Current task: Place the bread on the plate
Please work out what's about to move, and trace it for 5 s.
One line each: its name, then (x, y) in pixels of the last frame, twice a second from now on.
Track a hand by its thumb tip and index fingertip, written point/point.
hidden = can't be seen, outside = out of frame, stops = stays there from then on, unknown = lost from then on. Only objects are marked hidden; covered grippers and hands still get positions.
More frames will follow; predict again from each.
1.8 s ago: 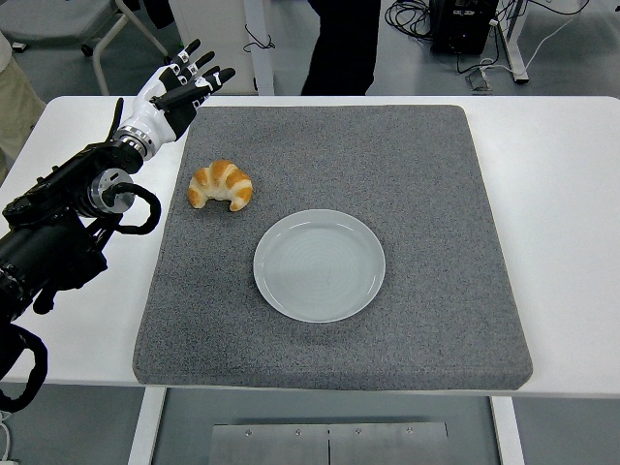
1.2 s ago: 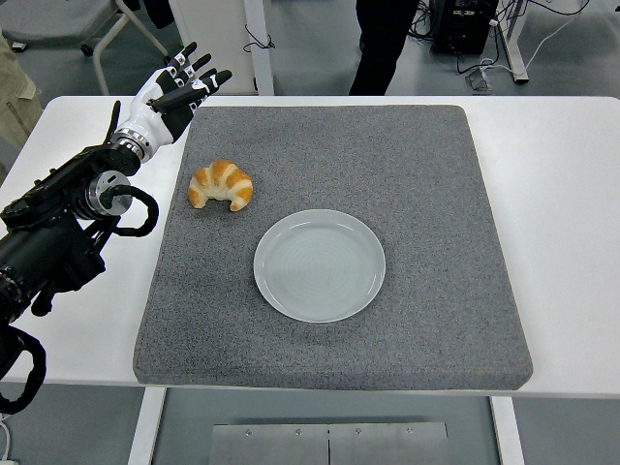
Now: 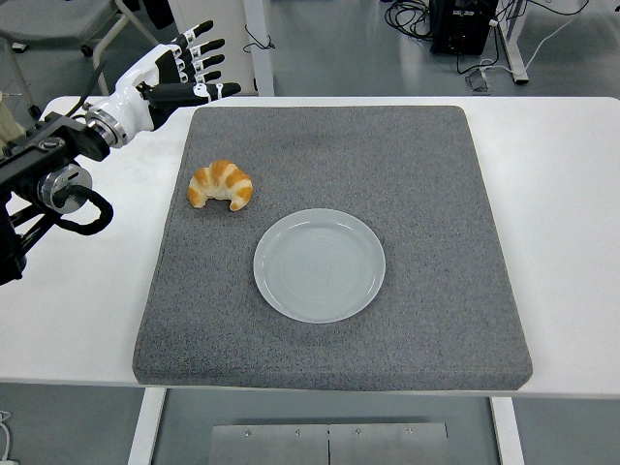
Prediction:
croissant bread: (221, 184) (221, 184) (221, 184) (221, 184) (221, 184) (221, 184) (224, 182) (225, 176) (218, 139) (213, 90) (221, 37)
white and black robot hand: (239, 88)/(212, 23) (237, 159)/(228, 71) (215, 188)/(221, 103) (206, 206)/(222, 124) (221, 206)/(233, 128) (230, 205)/(239, 129) (236, 203)/(243, 126) (236, 192)/(248, 154) (229, 156)/(242, 122) (225, 109)/(240, 77) (232, 59)/(253, 24)

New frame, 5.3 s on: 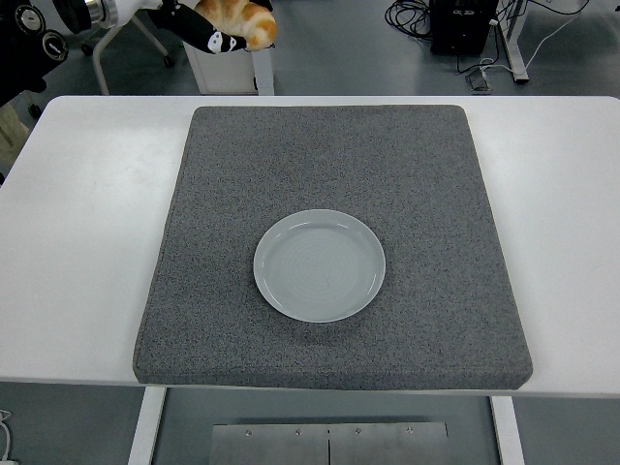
croissant bread: (235, 19) (289, 21) (347, 44) (372, 95) (377, 159) (347, 221) (310, 251) (313, 254) (315, 256) stops
white and black robot hand: (246, 43)/(271, 7) (297, 46)/(331, 11) (352, 71)/(393, 38) (374, 122)/(417, 93) (379, 184)/(421, 163) (349, 239)/(387, 225) (311, 268)/(344, 253) (315, 270)/(347, 253) (318, 274)/(355, 247) (318, 271)/(377, 210) (314, 240)/(375, 161)

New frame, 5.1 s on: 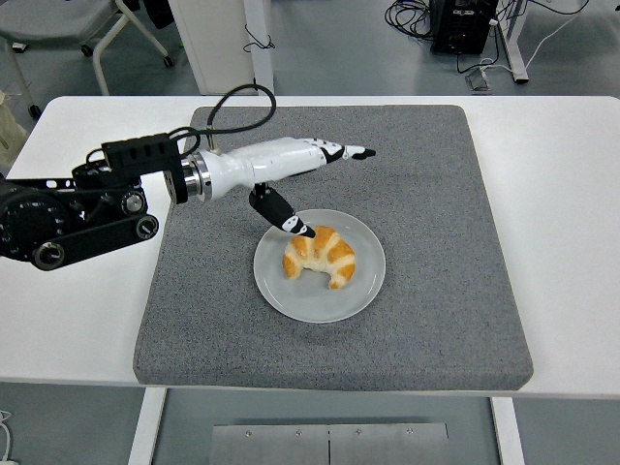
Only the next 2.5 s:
white and black robot hand: (314, 234)/(375, 153) (282, 107)/(304, 43) (238, 19)/(218, 0) (211, 32)/(172, 3) (213, 58)/(174, 21) (205, 73)/(164, 43)

